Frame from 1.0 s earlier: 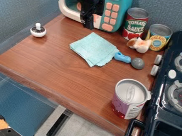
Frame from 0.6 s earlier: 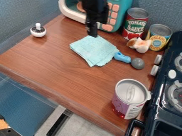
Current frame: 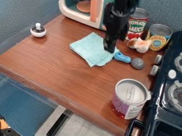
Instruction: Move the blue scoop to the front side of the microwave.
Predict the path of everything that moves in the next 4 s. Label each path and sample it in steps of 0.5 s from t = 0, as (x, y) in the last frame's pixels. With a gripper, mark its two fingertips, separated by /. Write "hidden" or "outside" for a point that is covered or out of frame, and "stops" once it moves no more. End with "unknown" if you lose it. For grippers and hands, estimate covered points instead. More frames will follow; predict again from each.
blue scoop with gray bowl: (129, 60) (129, 61) (129, 61) (122, 49) (103, 39) (81, 31) (68, 31) stops
black robot gripper: (110, 52)/(117, 42) (115, 62)/(125, 52) (119, 62)/(125, 55) (114, 50)/(118, 45) (96, 42)/(97, 36) (76, 36)/(73, 30) (65, 37)/(59, 31) (67, 38)/(59, 32) (69, 39)/(57, 30)

